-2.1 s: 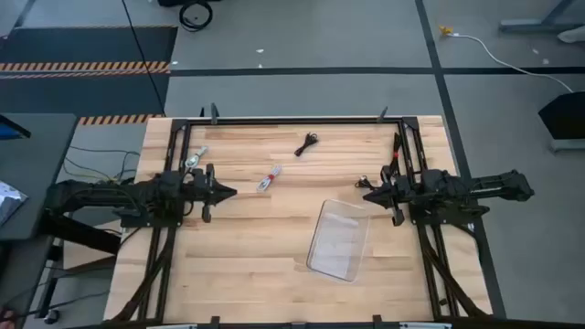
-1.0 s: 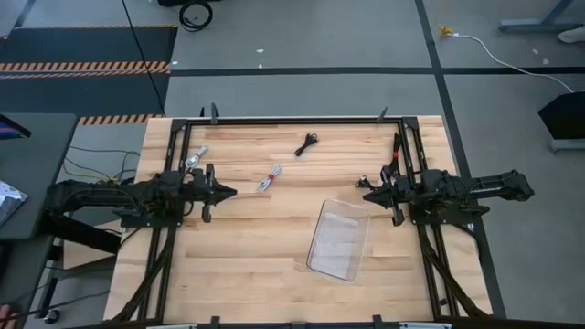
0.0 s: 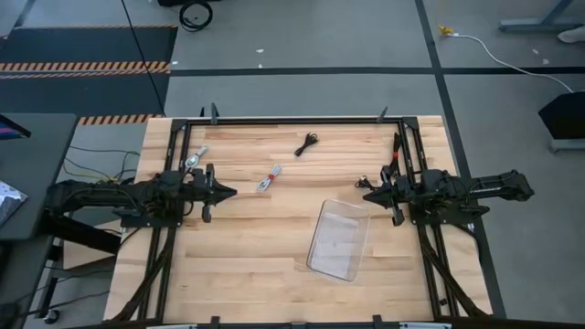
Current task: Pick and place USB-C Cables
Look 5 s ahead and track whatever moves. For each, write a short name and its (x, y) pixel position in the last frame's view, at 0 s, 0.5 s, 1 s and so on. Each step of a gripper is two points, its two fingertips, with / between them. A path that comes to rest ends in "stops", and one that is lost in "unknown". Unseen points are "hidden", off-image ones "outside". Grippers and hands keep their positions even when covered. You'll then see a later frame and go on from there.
robot's left gripper: (237, 192)/(237, 193) (237, 192)/(237, 193) (232, 183)/(231, 184) (225, 193)/(225, 195) (228, 180)/(227, 182) (225, 174)/(225, 177) (227, 158)/(228, 169) stops
robot's right gripper: (363, 198)/(363, 197) (363, 198)/(363, 197) (363, 198)/(363, 197) (363, 198)/(363, 197) (368, 190)/(368, 190) (392, 167)/(392, 165) (365, 153)/(372, 139) (357, 170)/(363, 156) (368, 177)/(374, 163) (370, 187)/(376, 174) (370, 189)/(376, 177)

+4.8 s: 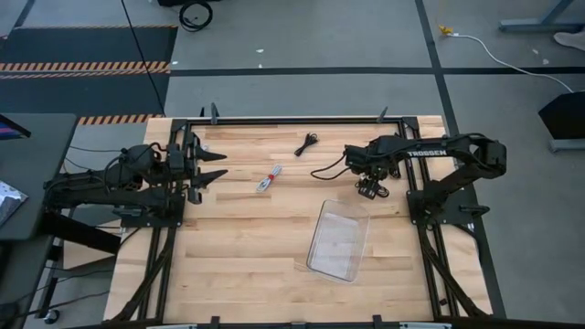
small black coiled cable: (372, 187) (372, 187) (372, 186) (372, 178) (356, 176) hidden hidden hidden hidden (328, 248) (328, 248)
robot's right gripper: (371, 186)/(376, 174) (369, 189)/(375, 178) (368, 185)/(372, 177) (368, 178)/(369, 176) (349, 172)/(349, 171) (337, 215)/(338, 214) (328, 246)/(326, 244) (337, 244)/(335, 243) (336, 247)/(332, 244) (332, 233)/(328, 227) (330, 186)/(329, 181)

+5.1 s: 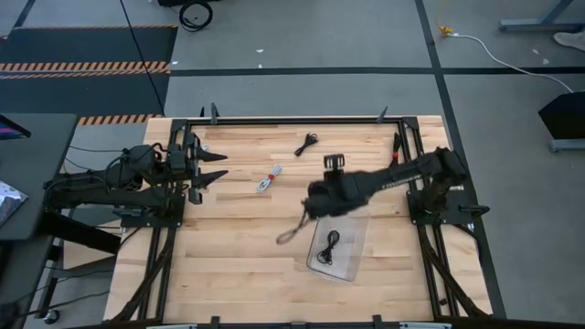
robot's right gripper: (330, 179)/(329, 174) (326, 145)/(328, 140) (363, 120)/(367, 118) (389, 130)/(393, 127) (390, 141)/(397, 137) (387, 143)/(398, 137) (390, 145)/(400, 139) stops

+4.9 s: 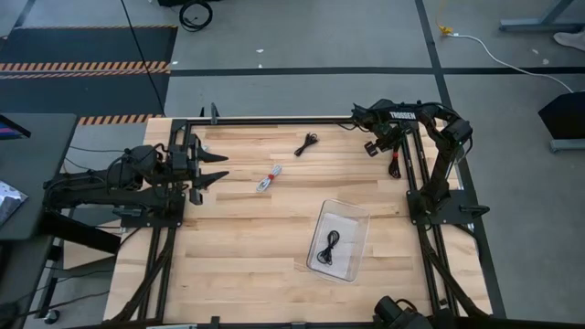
black cable with red tie: (395, 155) (396, 154) (399, 154) (394, 151) (374, 150) (358, 170) (340, 207) (335, 226) (342, 231) (344, 242) (344, 245)
robot's right gripper: (391, 148)/(398, 144) (391, 145)/(397, 142) (393, 144)/(394, 144) (390, 144)/(390, 143) (368, 136)/(368, 135) (339, 160)/(339, 159) (333, 209)/(333, 208) (322, 236)/(322, 236) (341, 241)/(340, 241) (343, 250)/(342, 250) (338, 250)/(335, 247)

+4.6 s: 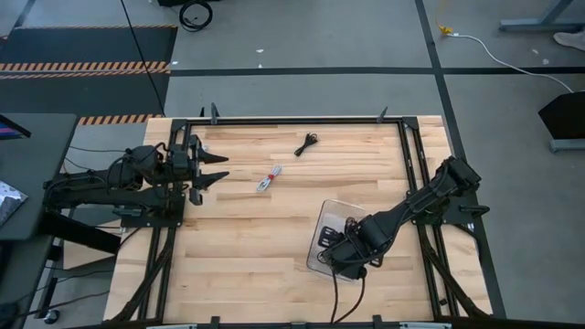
robot's left gripper: (228, 159)/(229, 172) (228, 159)/(229, 172) (228, 156)/(229, 169) (228, 157)/(229, 170) (229, 154)/(232, 167) (246, 152)/(251, 164) (262, 161)/(266, 168) (266, 170)/(269, 177) (261, 173)/(264, 181) (263, 177)/(266, 182) (268, 178)/(269, 178)
robot's right gripper: (343, 251)/(342, 251) (338, 250)/(334, 247) (313, 221)/(311, 215) (274, 175)/(278, 164) (286, 137)/(291, 128) (290, 140)/(294, 132) (316, 139)/(321, 131) (318, 141)/(322, 133) (318, 141)/(323, 133) (318, 140)/(323, 133) (327, 134)/(332, 126)

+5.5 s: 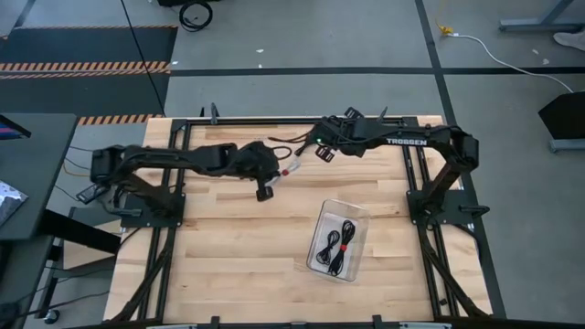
white cable with red tie: (284, 174) (287, 192) (281, 197) (280, 202) (284, 198) (289, 200) (294, 195) (299, 189) (306, 194) (333, 231) (334, 235)
robot's left gripper: (279, 174)/(279, 174) (283, 192)/(283, 192) (275, 197)/(275, 197) (275, 198)/(275, 199) (280, 197)/(280, 198) (285, 198)/(285, 199) (285, 198)/(285, 199) (284, 198)/(284, 200) (271, 173)/(273, 183) (269, 166)/(272, 176) (269, 166)/(272, 176)
robot's right gripper: (331, 133)/(336, 126) (321, 140)/(326, 133) (306, 168)/(307, 159) (316, 220)/(313, 209) (307, 199)/(307, 185) (294, 207)/(294, 183) (292, 201)/(292, 183) (293, 193)/(293, 191) (306, 193)/(306, 192) (330, 229)/(330, 228) (332, 235)/(332, 232)

